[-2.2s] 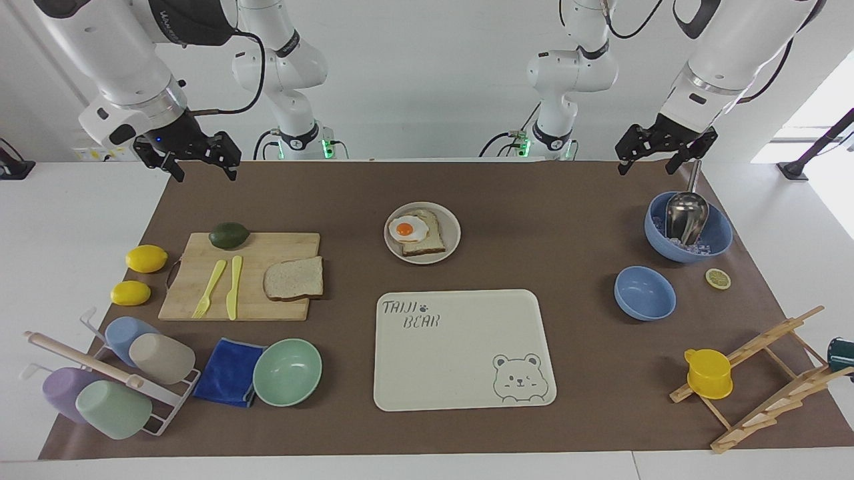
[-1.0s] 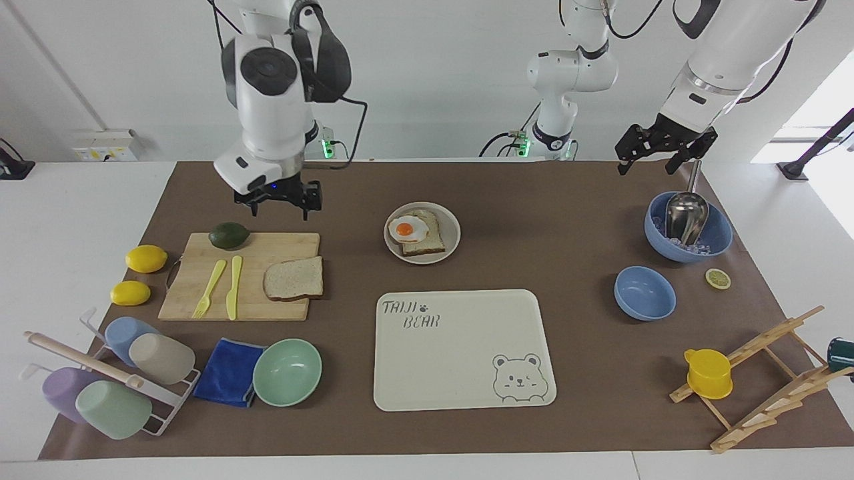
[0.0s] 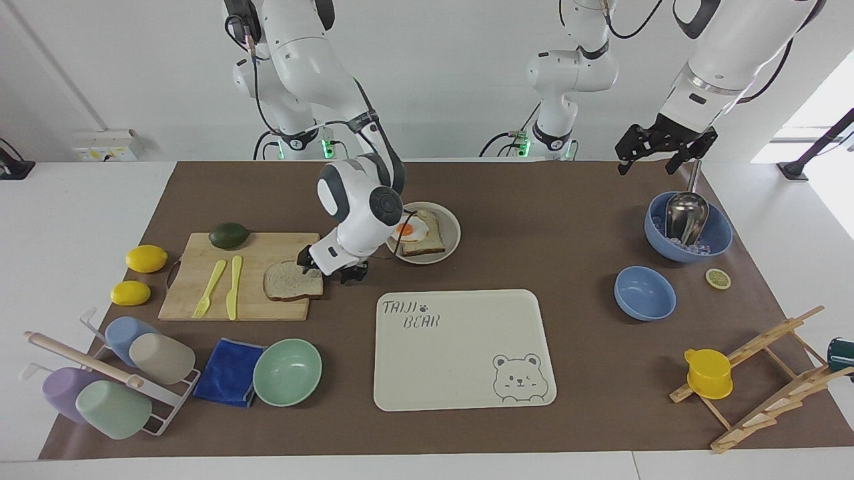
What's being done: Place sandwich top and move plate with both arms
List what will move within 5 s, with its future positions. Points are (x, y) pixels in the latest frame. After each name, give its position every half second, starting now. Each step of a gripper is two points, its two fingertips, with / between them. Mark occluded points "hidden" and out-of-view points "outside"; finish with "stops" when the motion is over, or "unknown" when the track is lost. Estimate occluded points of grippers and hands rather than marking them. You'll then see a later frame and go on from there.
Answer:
plain bread slice: (294, 279) (294, 279) (294, 279) (302, 268) (366, 217) (409, 216) (409, 223) (410, 224) (415, 226) (422, 228) (422, 228)
robot's right gripper: (305, 272)/(340, 281) (303, 269)/(333, 276) (305, 272)/(319, 275) (317, 258)/(321, 259) (382, 197)/(385, 198) (419, 202)/(422, 203) (417, 207)/(420, 208) (420, 209)/(423, 210) (421, 211)/(440, 213) (392, 202)/(431, 207) (287, 202)/(330, 205)

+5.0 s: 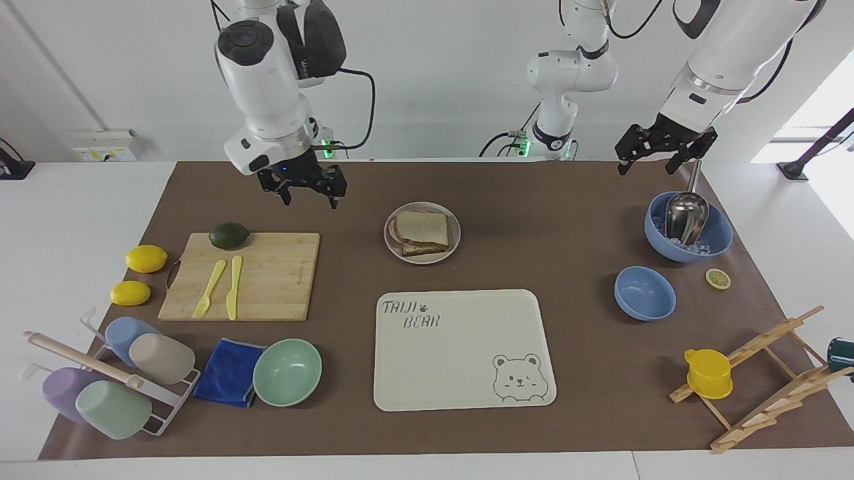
robot's left gripper: (624, 171)/(668, 170) (624, 171)/(668, 170) (624, 171)/(668, 170) (621, 171)/(666, 170) (596, 190)/(638, 189) (534, 215)/(572, 216) (484, 232)/(519, 236) (463, 235)/(495, 237) (459, 234)/(486, 236) (453, 235)/(476, 236) (452, 236)/(468, 237)
robot's right gripper: (287, 202)/(330, 205) (240, 189)/(284, 194) (212, 181)/(258, 184) (213, 177)/(260, 180) (195, 180)/(242, 181) (185, 180)/(232, 182) (188, 180)/(236, 181) (193, 180)/(242, 178) (182, 181)/(230, 180) (176, 181)/(224, 181) (170, 180)/(218, 182)

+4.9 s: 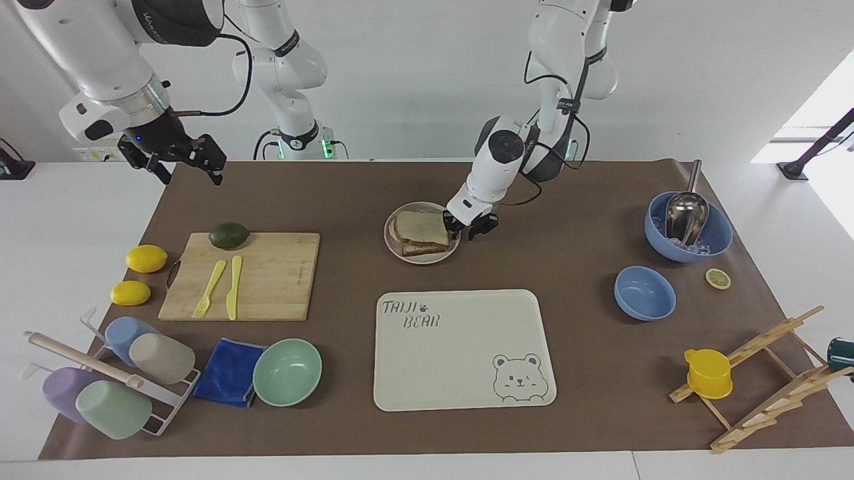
plain bread slice: (422, 228) (423, 229) (424, 231) (434, 241) (454, 263) (469, 303) (473, 329) stops
round beige plate: (422, 233) (423, 235) (424, 237) (435, 248) (455, 269) (468, 309) (471, 335) (469, 341) stops
egg-topped bread slice: (422, 233) (423, 235) (424, 237) (435, 249) (455, 271) (468, 311) (471, 336) (469, 343) stops
fried egg: (408, 228) (409, 230) (410, 233) (420, 246) (438, 269) (451, 311) (455, 337) stops
robot's left gripper: (452, 236)/(468, 237) (457, 235)/(458, 236) (458, 236)/(460, 236) (472, 240)/(474, 240) (495, 259)/(497, 259) (510, 298)/(512, 297) (511, 321)/(512, 321) (508, 325)/(509, 324) (512, 329)/(540, 325) (571, 302)/(610, 297) (605, 239)/(647, 233)

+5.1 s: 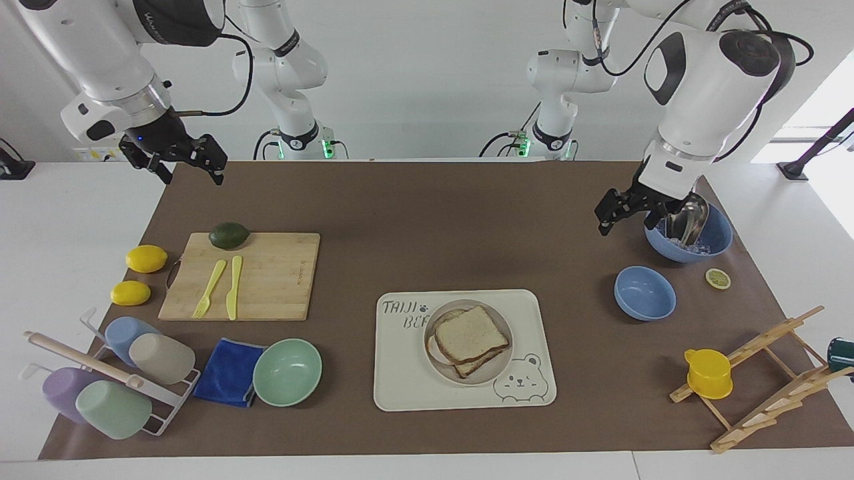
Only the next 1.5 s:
robot's left gripper: (605, 229)/(647, 223) (597, 187)/(639, 184) (603, 181)/(647, 180) (602, 180)/(646, 179)

